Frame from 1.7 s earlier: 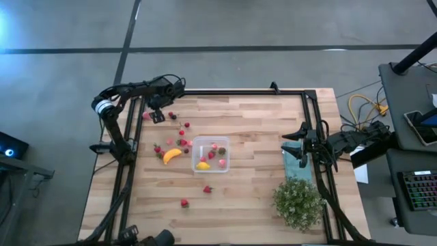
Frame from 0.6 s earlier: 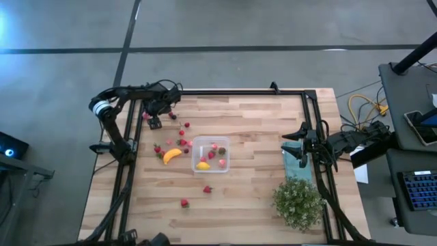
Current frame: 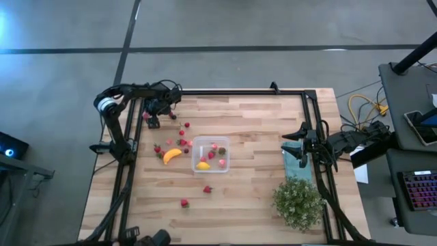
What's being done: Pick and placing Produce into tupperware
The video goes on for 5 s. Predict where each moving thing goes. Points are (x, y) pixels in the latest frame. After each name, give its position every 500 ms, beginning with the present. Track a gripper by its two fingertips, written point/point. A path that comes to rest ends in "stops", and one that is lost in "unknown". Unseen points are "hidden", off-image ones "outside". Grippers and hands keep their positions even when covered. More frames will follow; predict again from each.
pink strawberry: (146, 115) (146, 115) (146, 115) (147, 113) (150, 112) hidden (211, 160) (212, 163) (213, 167) stops
dark cherry: (174, 117) (174, 117) (174, 117) (174, 117) (174, 117) (174, 117) hidden hidden hidden (166, 117) (152, 116)
robot's left gripper: (146, 111)/(147, 120) (147, 112)/(147, 121) (145, 110)/(145, 117) (146, 112)/(146, 116) (159, 103)/(160, 108) (197, 118)/(197, 123) (204, 146)/(204, 150) (187, 129)/(190, 137) (170, 108)/(177, 112) (167, 111)/(174, 114) (167, 114)/(174, 117)

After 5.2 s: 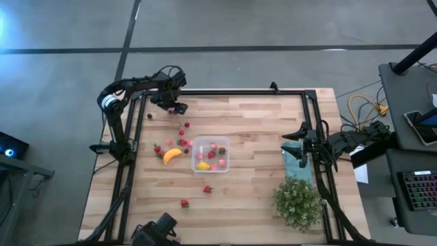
red cherry: (170, 112) (170, 112) (170, 112) hidden hidden hidden hidden (206, 161) stops
robot's left gripper: (168, 111)/(175, 114) (169, 110)/(173, 112) (169, 111)/(172, 112) (186, 116)/(188, 118) (207, 143)/(207, 147) (202, 141)/(206, 148) (158, 119)/(165, 125) (144, 116)/(147, 123) (146, 114)/(148, 121) stops

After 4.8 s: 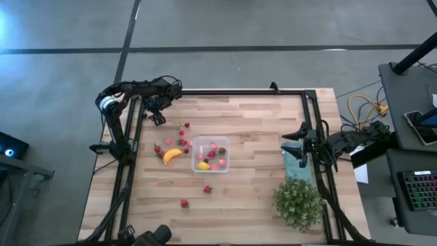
robot's left gripper: (146, 110)/(149, 117) (145, 114)/(147, 120) (144, 115)/(146, 120) (144, 114)/(146, 119) (146, 116)/(147, 119) (145, 117)/(146, 120) (173, 117)/(174, 120) (206, 136)/(206, 139) (208, 149)/(209, 152) (206, 140)/(209, 146) (195, 131)/(200, 139)

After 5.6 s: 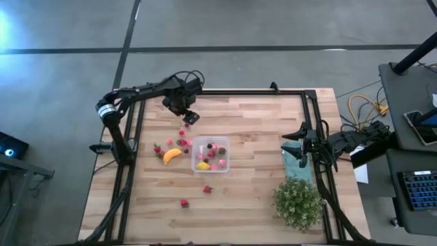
red cherry: (187, 124) (187, 124) (187, 124) (187, 124) (187, 124) (187, 124) hidden hidden hidden hidden (216, 163)
robot's left gripper: (180, 116)/(187, 121) (182, 119)/(187, 126) (186, 118)/(191, 124) (184, 121)/(188, 126) (185, 121)/(189, 126) (185, 123)/(189, 127) (187, 124)/(188, 126) (201, 122)/(202, 124) (211, 146)/(213, 150) (206, 146)/(211, 156) (192, 156)/(192, 166)

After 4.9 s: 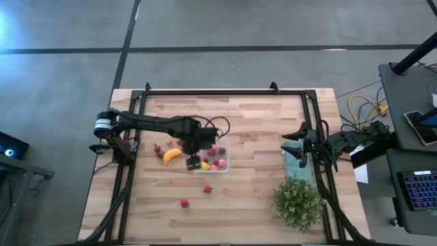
robot's left gripper: (194, 152)/(195, 162) (196, 163)/(196, 174) (201, 173)/(202, 184) (212, 187)/(216, 198) (206, 184)/(210, 195) (206, 182)/(210, 193) (205, 182)/(209, 192) (208, 182)/(212, 192) (206, 184)/(209, 194) (210, 186)/(213, 194) (210, 186)/(213, 194)

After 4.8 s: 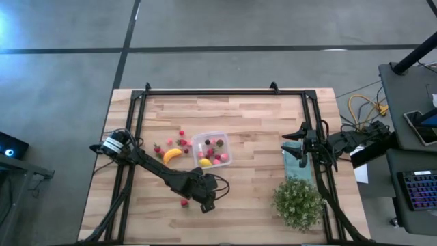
robot's left gripper: (210, 186)/(213, 194) (211, 187)/(213, 194) (217, 182)/(219, 189) (207, 147)/(211, 152) (205, 158)/(211, 168) (186, 193)/(187, 206) (184, 195)/(185, 208) (186, 196)/(186, 209) (186, 199)/(186, 207) (186, 180)/(187, 186) (206, 139)/(209, 144)

